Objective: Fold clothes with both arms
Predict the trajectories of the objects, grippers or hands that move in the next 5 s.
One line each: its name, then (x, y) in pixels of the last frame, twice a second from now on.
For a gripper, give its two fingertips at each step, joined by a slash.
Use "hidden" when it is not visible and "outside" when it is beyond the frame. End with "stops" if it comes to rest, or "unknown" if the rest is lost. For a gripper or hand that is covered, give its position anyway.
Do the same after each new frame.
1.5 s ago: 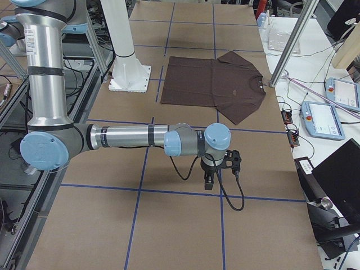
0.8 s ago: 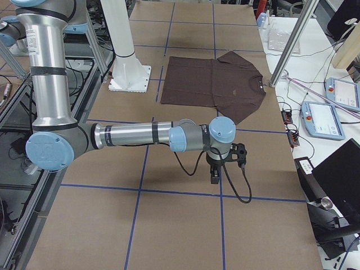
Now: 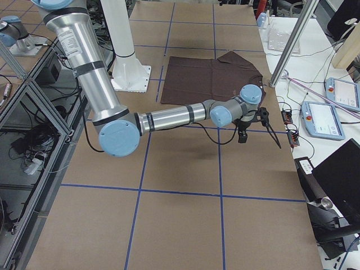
robot's left gripper: (224, 2)/(221, 6) (226, 3)/(222, 8) (226, 3)/(223, 7) (226, 3)/(223, 7) (226, 3)/(223, 7) (226, 3)/(223, 7) (226, 3)/(223, 7) (226, 3)/(223, 7) (226, 3)/(223, 7) (227, 3)/(224, 7) (230, 11)/(229, 16)
robot's right gripper: (238, 125)/(241, 140) (240, 110)/(241, 123) (239, 113)/(240, 125) (236, 115)/(237, 127) (235, 118)/(236, 126) (235, 120)/(236, 122) (238, 112)/(238, 112) (242, 93)/(242, 93) (241, 83)/(241, 83) (241, 82)/(242, 84) (237, 87)/(239, 97)

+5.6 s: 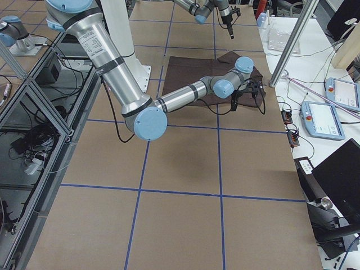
robot's left gripper: (231, 36)/(233, 41) (233, 45)/(235, 50) (233, 48)/(235, 53) (232, 49)/(234, 54) (233, 50)/(234, 54) (233, 52)/(234, 54) (234, 53)/(234, 53) (233, 52)/(233, 53) (231, 48)/(233, 53) stops

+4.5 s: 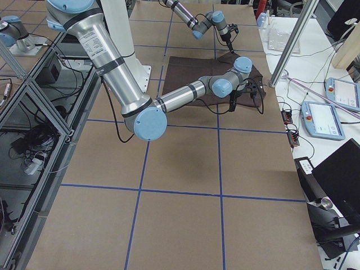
robot's left gripper: (230, 47)/(232, 53) (230, 48)/(232, 53) (231, 50)/(232, 54) (231, 52)/(232, 53) (231, 52)/(232, 53) (233, 51)/(233, 51) (233, 61)/(233, 61) (232, 68)/(232, 69) (229, 68)/(231, 71) (216, 57)/(218, 61) (202, 47)/(202, 50)
robot's right gripper: (231, 98)/(230, 111) (231, 99)/(230, 111) (231, 99)/(230, 112) (231, 100)/(230, 112) (231, 100)/(230, 113) (231, 100)/(230, 113) (231, 100)/(230, 113) (231, 101)/(230, 114) (231, 101)/(230, 113) (218, 101)/(217, 114) (201, 91)/(198, 104)

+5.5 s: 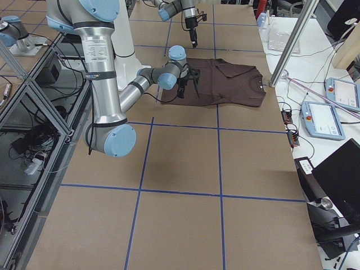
robot's left gripper: (196, 46)/(195, 48) (198, 44)/(195, 45) (197, 37)/(194, 37) (196, 36)/(193, 36) (195, 44)/(193, 45) (193, 52)/(191, 56) (192, 52)/(191, 56) (192, 51)/(191, 54) stops
robot's right gripper: (186, 86)/(183, 98) (178, 84)/(175, 96) (173, 82)/(171, 94) (173, 82)/(171, 94) (172, 83)/(170, 94) (169, 86)/(167, 97) (168, 93)/(165, 104) (166, 96)/(163, 106) (165, 99)/(163, 105) (164, 102)/(164, 103) (164, 99)/(164, 99)

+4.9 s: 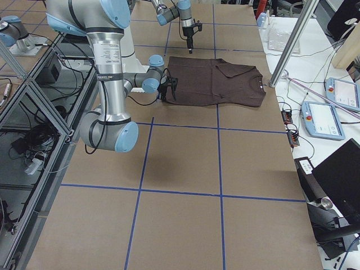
robot's left gripper: (192, 50)/(191, 54) (187, 45)/(187, 50) (177, 50)/(180, 55) (173, 53)/(177, 58) (171, 55)/(174, 60) (170, 56)/(173, 61) (170, 56)/(173, 61) (171, 57)/(173, 60) (172, 58)/(172, 59) (171, 57)/(171, 58) (164, 51)/(164, 51)
robot's right gripper: (164, 100)/(164, 100) (165, 96)/(164, 97) (164, 94)/(164, 94) (164, 94)/(164, 94) (165, 93)/(165, 93) (165, 93)/(165, 93) (165, 93)/(165, 93) (165, 93)/(165, 93) (165, 93)/(165, 93) (166, 92)/(166, 93) (158, 91)/(157, 91)

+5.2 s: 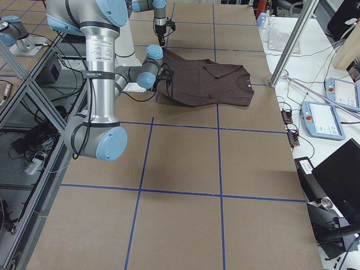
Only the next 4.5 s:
dark brown T-shirt: (202, 81) (194, 82) (198, 81) (203, 81) (209, 81) (211, 82) stops
robot's left gripper: (159, 50)/(159, 50) (150, 45)/(150, 45) (167, 42)/(167, 42) (188, 42)/(189, 42) (208, 44)/(208, 44) (217, 52)/(217, 52) (221, 55)/(221, 55) (222, 56)/(223, 56) (223, 56)/(223, 56) (224, 54)/(226, 57)
robot's right gripper: (152, 90)/(152, 90) (148, 87)/(148, 87) (173, 88)/(173, 88) (198, 89)/(198, 89) (214, 92)/(214, 92) (223, 93)/(223, 93) (228, 95)/(228, 95) (229, 96)/(229, 97) (229, 95)/(229, 95) (231, 93)/(228, 99)

